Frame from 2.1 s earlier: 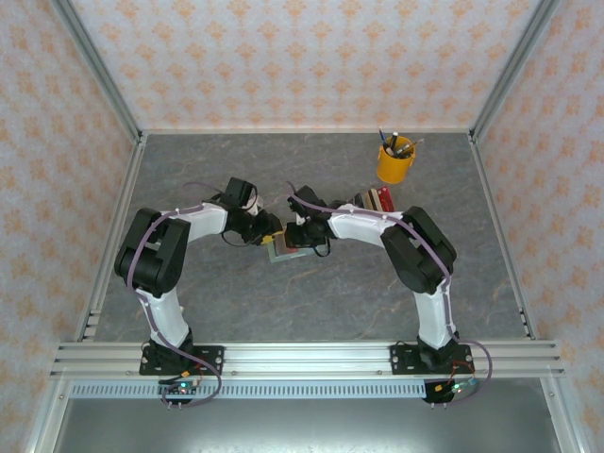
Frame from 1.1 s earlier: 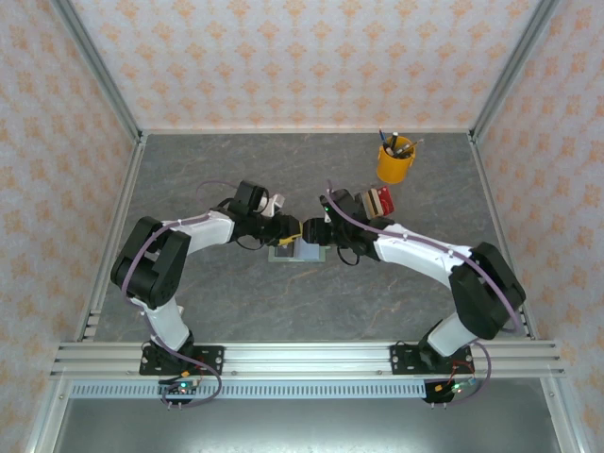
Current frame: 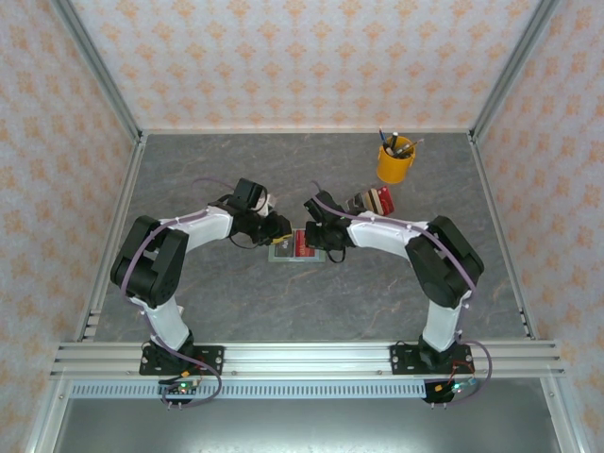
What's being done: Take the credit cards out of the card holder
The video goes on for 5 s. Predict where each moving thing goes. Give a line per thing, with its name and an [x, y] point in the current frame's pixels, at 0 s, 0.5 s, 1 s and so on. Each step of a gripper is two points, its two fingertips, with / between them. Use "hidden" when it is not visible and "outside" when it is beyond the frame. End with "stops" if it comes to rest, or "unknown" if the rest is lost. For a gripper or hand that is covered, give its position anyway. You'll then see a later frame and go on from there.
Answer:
red credit card: [304, 243] [304, 243] [304, 243] [304, 243] [291, 239] [288, 225] [302, 209] [313, 206] [380, 186] [386, 200] [389, 198]
left gripper: [285, 239]/[292, 234] [289, 244]/[296, 239] [292, 244]/[299, 239] [295, 243]/[298, 240] [284, 237]/[285, 235] [280, 223]/[281, 221] [294, 208]/[295, 206] [290, 213]/[297, 207] [237, 220]/[275, 207] [230, 218]/[269, 208] [231, 222]/[271, 211]
right gripper: [307, 247]/[306, 243] [307, 246]/[305, 243] [307, 246]/[305, 243] [307, 246]/[305, 243] [310, 246]/[304, 241] [317, 227]/[300, 219] [317, 217]/[302, 205] [317, 205]/[317, 204] [377, 190]/[376, 187] [383, 199]/[380, 197] [384, 199]/[376, 195]

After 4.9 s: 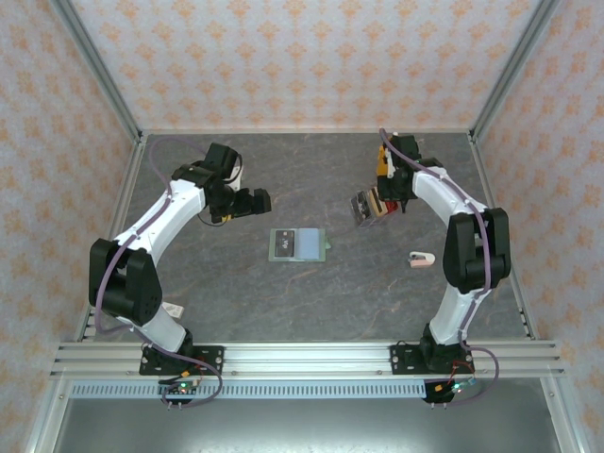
left gripper: [231, 218]/[271, 209] [229, 231]/[270, 219] [242, 240]/[279, 225] [260, 243]/[282, 233] [269, 245]/[281, 239] [270, 246]/[279, 242] [271, 246]/[277, 243] [271, 246]/[277, 243] [271, 246]/[277, 243] [271, 245]/[278, 242] [271, 241]/[282, 236]
right gripper: [386, 200]/[379, 197] [377, 195]/[368, 191] [315, 237]/[304, 231] [298, 246]/[288, 241] [295, 246]/[286, 242] [294, 247]/[286, 243] [293, 247]/[286, 243] [291, 246]/[287, 243] [292, 244]/[290, 242] stops

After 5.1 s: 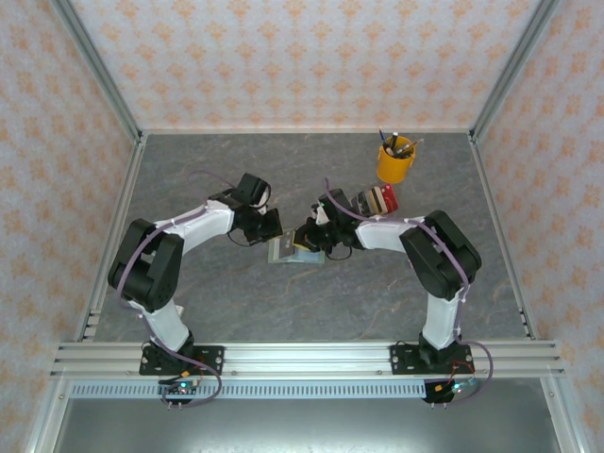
black credit card: [287, 243] [286, 244] [291, 241] [306, 222] [342, 195] [368, 191] [364, 204] [363, 206] hidden [363, 206] [363, 206]
left gripper: [271, 240]/[283, 235] [271, 243]/[282, 240] [271, 245]/[281, 243] [263, 234]/[280, 226] [237, 218]/[265, 207] [219, 214]/[251, 204] [220, 215]/[252, 206] [223, 218]/[256, 209] [246, 238]/[285, 226] [261, 244]/[283, 236] [267, 248]/[282, 242]
right gripper: [293, 245]/[293, 243] [293, 246]/[292, 244] [297, 243]/[297, 240] [312, 224]/[311, 221] [345, 200]/[344, 197] [370, 193]/[368, 190] [368, 201]/[364, 199] [372, 203]/[361, 202] [351, 212]/[332, 211] [317, 240]/[302, 237] [313, 247]/[296, 244]

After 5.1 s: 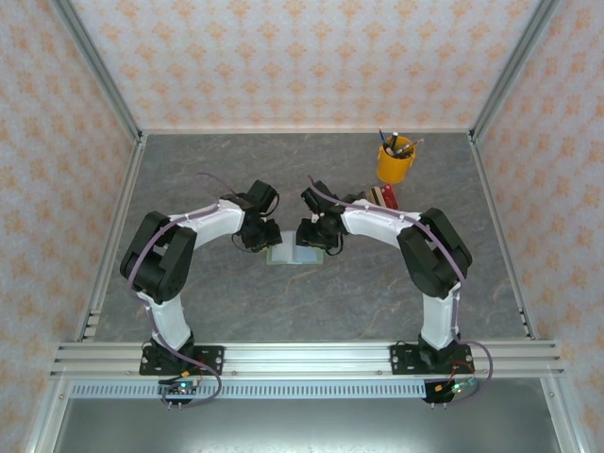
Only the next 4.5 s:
left gripper: [268, 249]/[282, 243] [276, 247]/[287, 243] [287, 244]/[296, 239] [278, 235]/[291, 227] [236, 223]/[260, 219] [175, 212]/[214, 216] [150, 226]/[207, 219] [162, 220]/[214, 214] [167, 214]/[216, 208] [169, 214]/[218, 208]
right gripper: [313, 247]/[296, 244] [313, 248]/[296, 245] [314, 248]/[298, 245] [314, 236]/[299, 232] [364, 222]/[334, 215] [446, 209]/[392, 197] [463, 220]/[408, 208] [454, 218]/[404, 206] stops

